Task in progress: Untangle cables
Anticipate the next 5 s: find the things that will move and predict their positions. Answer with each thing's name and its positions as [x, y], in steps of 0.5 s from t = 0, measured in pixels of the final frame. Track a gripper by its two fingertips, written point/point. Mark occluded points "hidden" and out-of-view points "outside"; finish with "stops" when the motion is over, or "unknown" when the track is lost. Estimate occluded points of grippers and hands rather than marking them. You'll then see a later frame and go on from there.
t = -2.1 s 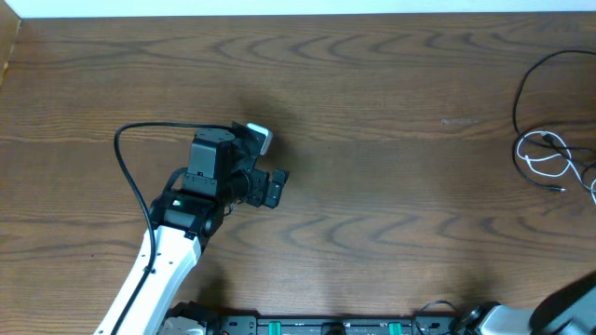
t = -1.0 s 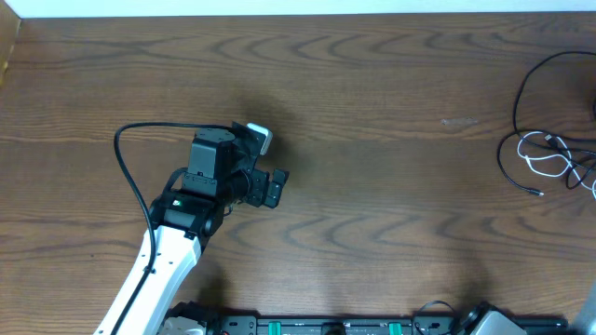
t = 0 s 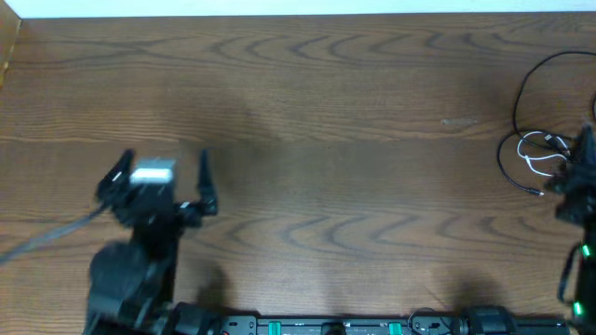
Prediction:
robot's left gripper: [128, 151]/[197, 153] [56, 205]/[138, 190] [24, 221]/[108, 192] outside/[87, 199] outside/[87, 199] outside/[87, 199] outside/[82, 200] stops
robot's right gripper: [593, 133]/outside outside outside outside outside [519, 333]/outside [484, 287]/[567, 266] [446, 256]/[515, 221] [419, 246]/[468, 205] [411, 241]/[453, 201] [407, 218]/[448, 186]

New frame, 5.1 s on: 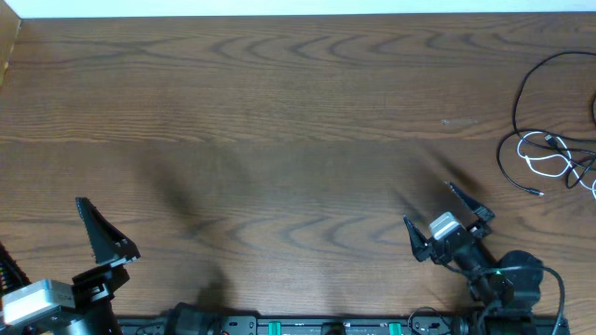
robot's left gripper: outside/[82, 200] outside/[82, 200] outside/[82, 200] outside/[81, 200] outside/[80, 200] [42, 227]/[122, 204] [123, 193]/[194, 199] [178, 163]/[238, 179] [180, 175]/[231, 182] [176, 187]/[226, 190] [176, 187]/[225, 189]
robot's right gripper: [407, 218]/[447, 186] [416, 210]/[460, 184] [416, 210]/[461, 184] [419, 207]/[466, 181] stops

